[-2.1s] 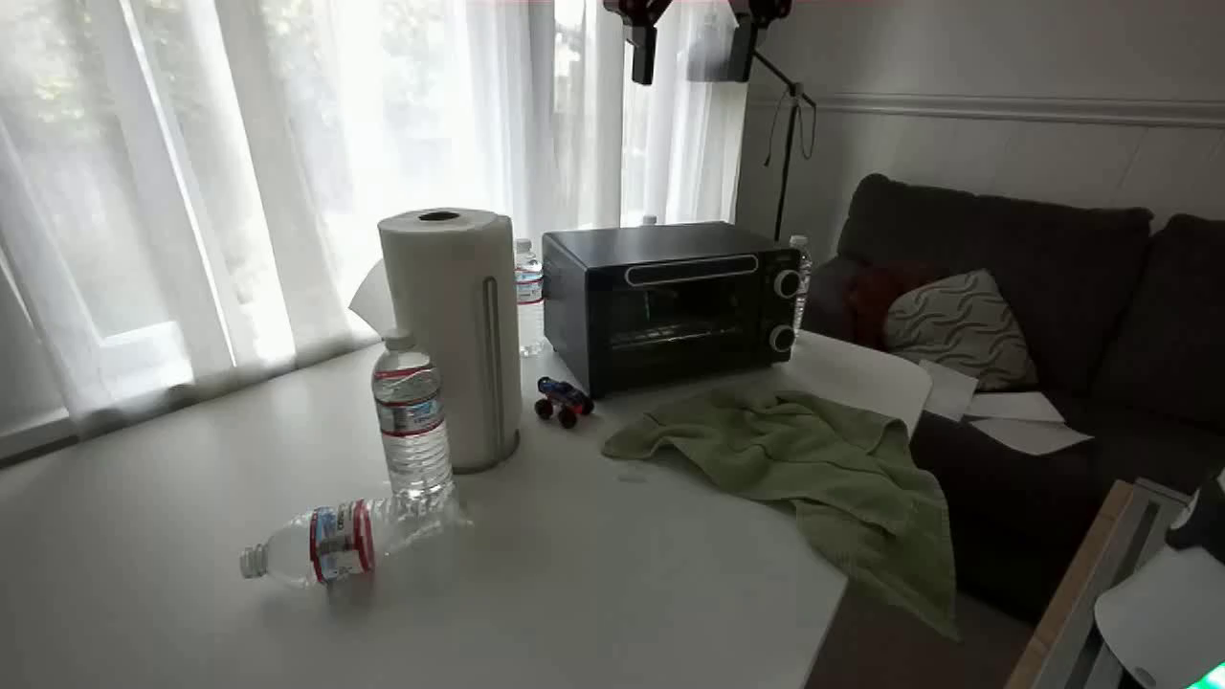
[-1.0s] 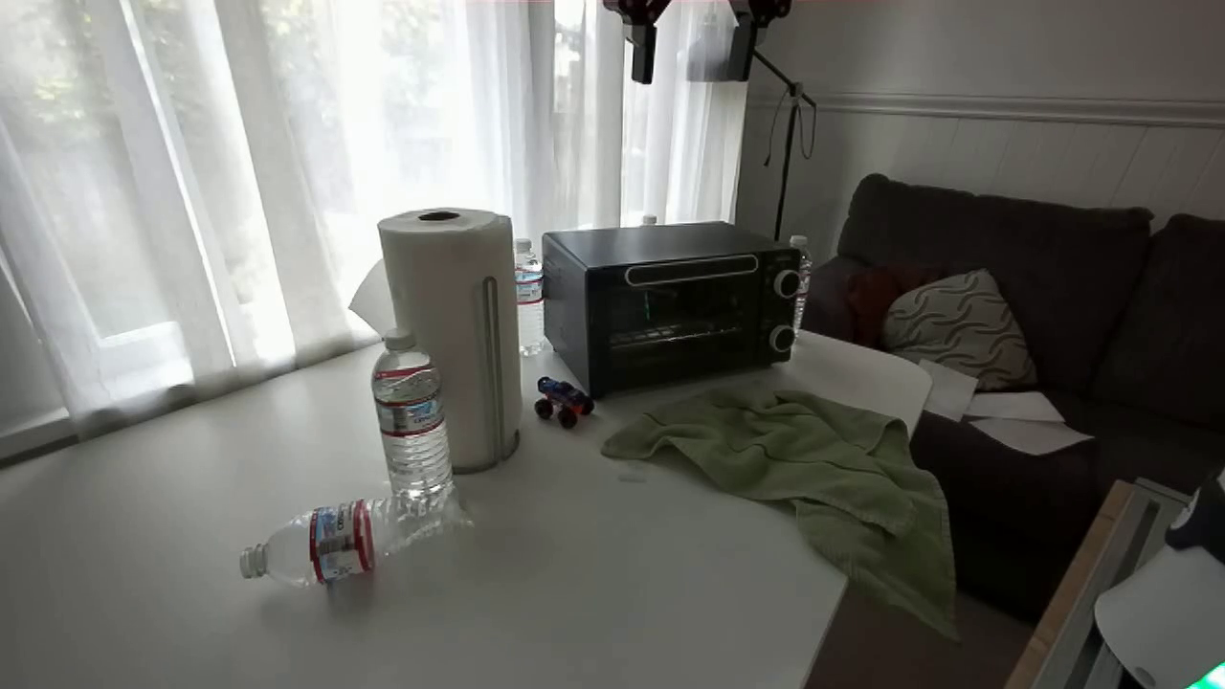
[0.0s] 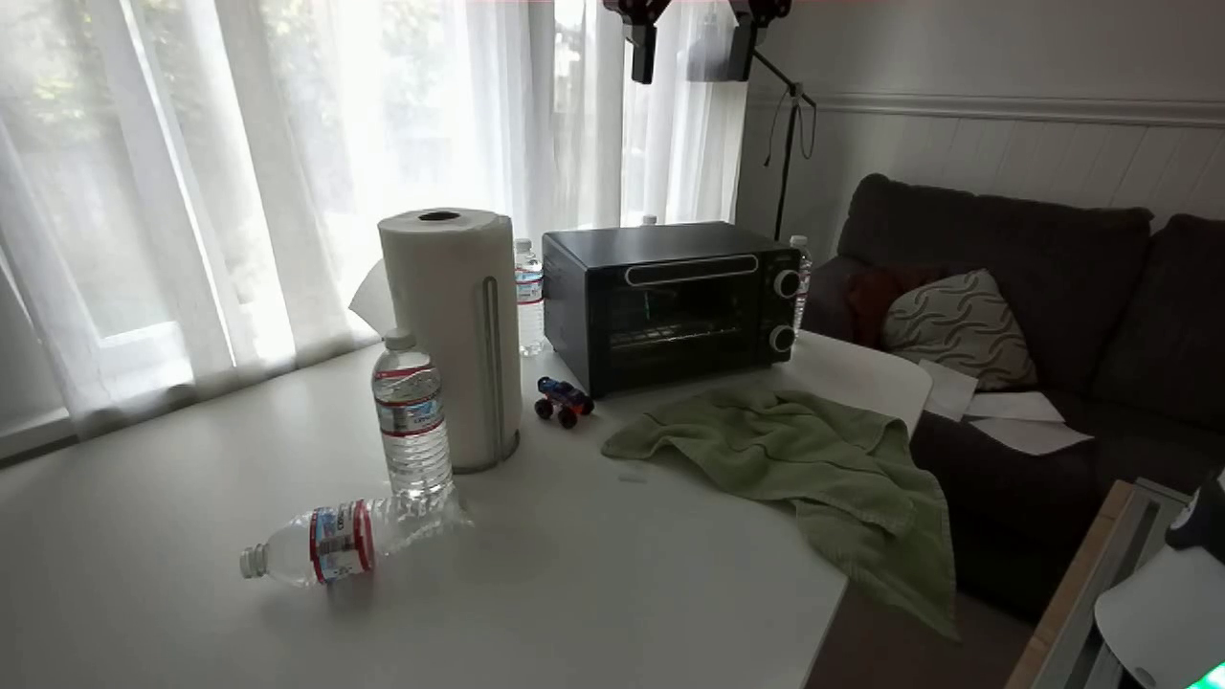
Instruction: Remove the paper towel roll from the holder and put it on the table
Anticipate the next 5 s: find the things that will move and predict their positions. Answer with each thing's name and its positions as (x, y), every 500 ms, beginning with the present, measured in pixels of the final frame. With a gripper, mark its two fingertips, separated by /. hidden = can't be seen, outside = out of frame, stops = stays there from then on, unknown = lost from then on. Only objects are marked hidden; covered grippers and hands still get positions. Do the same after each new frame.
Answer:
gripper: (734, 79)/(646, 82) (734, 79)/(646, 83) (687, 85)/(590, 83) (605, 112)/(506, 101) (541, 172)/(451, 153) (535, 173)/(446, 154) (536, 175)/(448, 156) (535, 212)/(449, 197) (531, 220)/(449, 206) (517, 227)/(436, 213) (520, 232)/(441, 219)

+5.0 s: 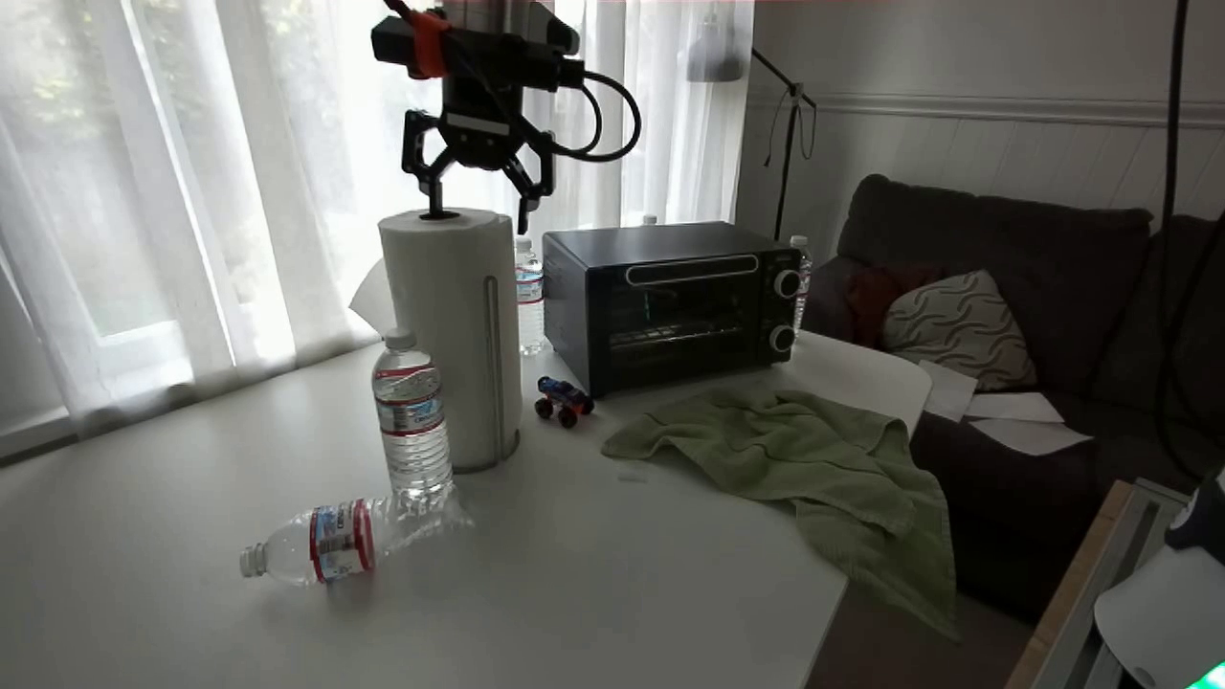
white paper towel roll: (456, 339) (457, 337) (449, 330) (444, 305) (446, 279) (459, 281) (466, 315) (462, 332) stops
metal wire paper towel holder: (461, 362) (463, 360) (459, 356) (456, 334) (459, 309) (472, 309) (477, 341) (471, 355) stops
gripper: (520, 232)/(441, 219) (506, 240)/(455, 233) (482, 237)/(462, 234) (472, 206)/(456, 203) (484, 176)/(468, 173) (496, 164)/(479, 162) (497, 224)/(481, 222) (497, 231)/(466, 227) (492, 213)/(450, 206) (492, 213)/(450, 206) (508, 211)/(440, 201)

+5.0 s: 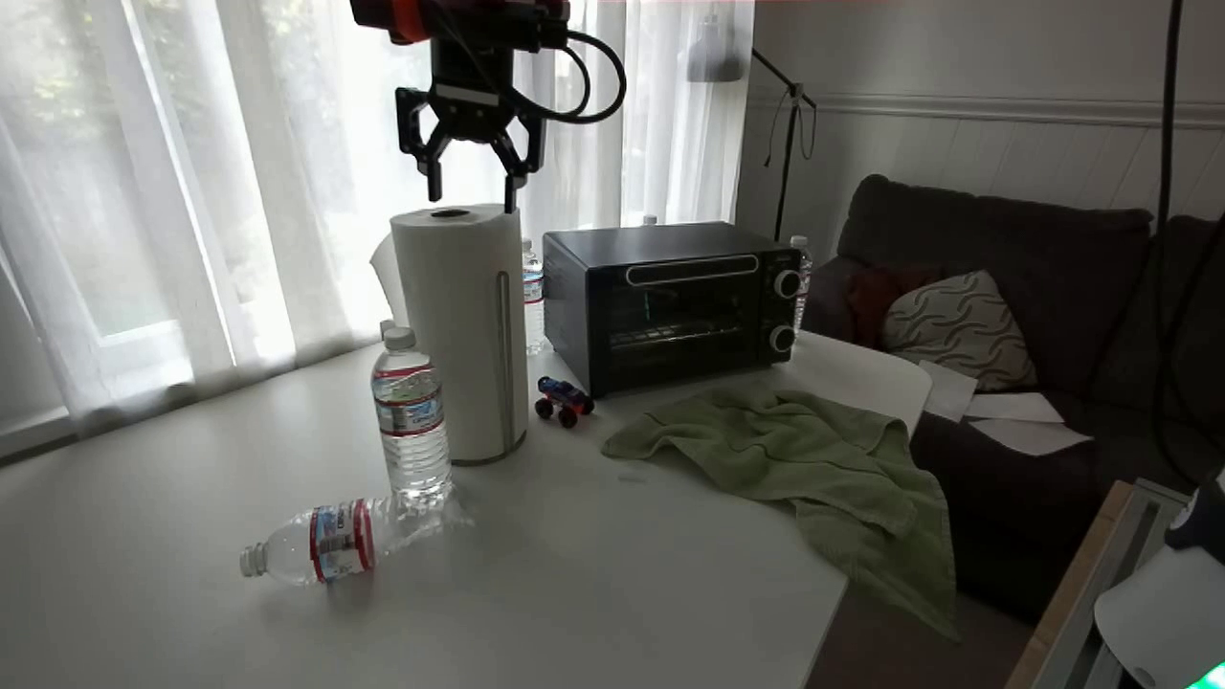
white paper towel roll: (463, 333) (463, 333) (463, 333) (463, 333) (461, 314) (459, 293) (451, 239) (419, 104) (354, 32) (274, 107) (252, 222)
gripper: (508, 211)/(440, 201) (512, 221)/(454, 214) (510, 224)/(458, 218) (503, 224)/(462, 219) (485, 225)/(477, 224) (479, 206)/(471, 205) (477, 126)/(467, 124) outside outside outside (276, 85)/(263, 83)

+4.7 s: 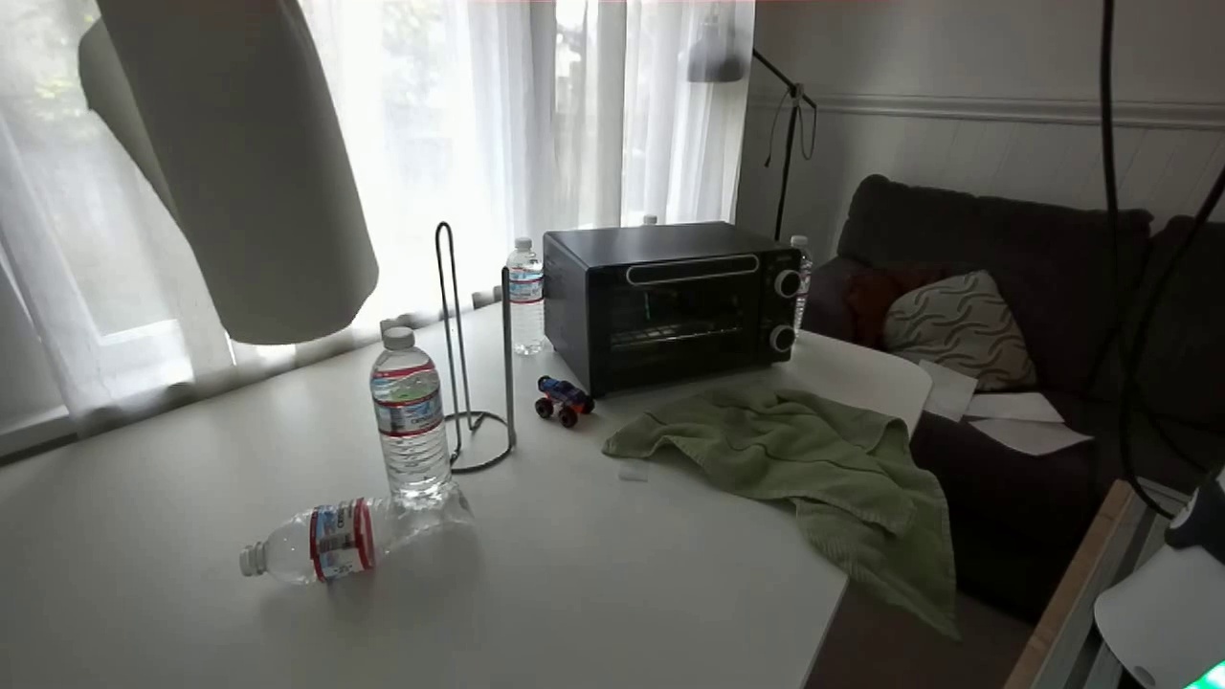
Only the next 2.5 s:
white paper towel roll: (245, 157) (258, 280) (269, 354) (265, 366) stops
gripper: outside (284, 145)/(272, 144) (300, 225)/(289, 224) (318, 229)/(257, 226) (317, 124)/(192, 104) (417, 26)/(295, 10)

